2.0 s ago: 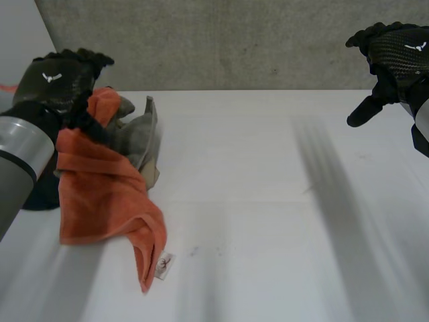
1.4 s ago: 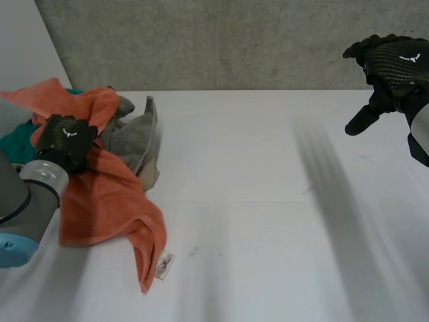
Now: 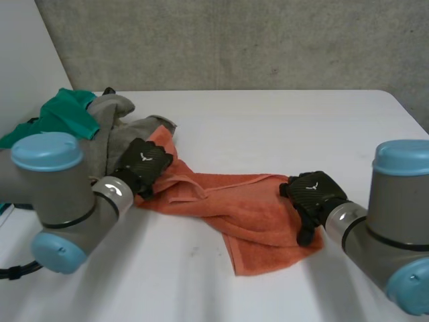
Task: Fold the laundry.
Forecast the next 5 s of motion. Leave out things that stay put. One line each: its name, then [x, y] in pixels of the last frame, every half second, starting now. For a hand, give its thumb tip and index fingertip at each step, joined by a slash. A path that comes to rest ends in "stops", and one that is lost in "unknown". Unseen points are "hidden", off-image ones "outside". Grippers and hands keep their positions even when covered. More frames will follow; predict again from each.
orange towel: [231, 208] [258, 131] [248, 144] [237, 157] [226, 159] [225, 156] [211, 141] [245, 87] [239, 163] [238, 178] [244, 176]
left robot hand: [148, 196]/[170, 162] [109, 89]/[116, 59] [116, 69]/[122, 44] [123, 49]/[129, 28] [115, 26]/[118, 11] [127, 4]/[130, 0] [111, 5]/[117, 0] [115, 77]/[119, 57] [135, 166]/[147, 122] [145, 210]/[163, 172] [141, 211]/[161, 177]
right robot hand: [302, 243]/[282, 193] [379, 114]/[360, 72] [358, 117]/[343, 87] [337, 119]/[326, 102] [334, 83]/[326, 64] [287, 184]/[267, 140] [292, 143]/[284, 127] [349, 77]/[339, 46] [330, 193]/[312, 162] [331, 215]/[312, 184] [340, 209]/[321, 179]

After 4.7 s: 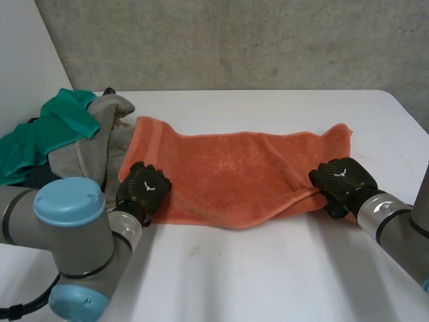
orange towel: [238, 178] [248, 175] [255, 183] [258, 51] [253, 140] [247, 169] [242, 167] [240, 168] [252, 179] [261, 188] [253, 78]
left robot hand: [147, 223]/[168, 190] [137, 204]/[157, 169] [135, 210]/[154, 179] [129, 56]/[137, 37] [140, 140]/[154, 110] [136, 165]/[150, 131] [126, 158]/[139, 124] [119, 156]/[131, 122] [120, 172]/[133, 143] [121, 186]/[135, 160] [104, 45]/[110, 32]
right robot hand: [334, 214]/[315, 184] [344, 205]/[324, 176] [355, 207]/[330, 179] [375, 69]/[361, 42] [348, 180]/[327, 135] [343, 209]/[325, 171] [346, 200]/[336, 176] [351, 196]/[347, 182] [366, 213]/[354, 193] [379, 227]/[364, 207] outside

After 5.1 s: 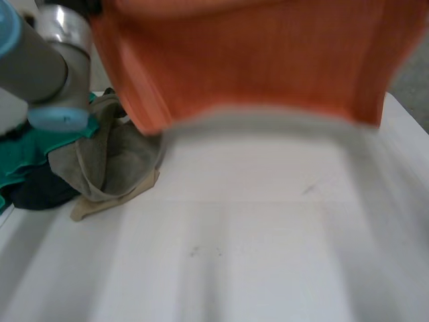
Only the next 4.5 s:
orange towel: [251, 50] [242, 121] [250, 188] [260, 199] [260, 112] [259, 94] [263, 207] [271, 186] [268, 180] [266, 176]
left robot hand: [99, 10]/[104, 0] [119, 119]/[129, 96] [111, 227]/[134, 196] [116, 215]/[138, 183] [117, 117]/[130, 91] [112, 132]/[128, 104] [127, 266]/[155, 229] [145, 198]/[164, 164] [158, 154]/[170, 121] [142, 139]/[153, 109]
right robot hand: outside [367, 163]/[351, 136] [404, 213]/[380, 186] [405, 195]/[382, 170] [404, 108]/[389, 80] [422, 118]/[409, 89] [428, 229]/[413, 207] [418, 166]/[398, 140] [371, 133]/[355, 93] [378, 173]/[360, 128]

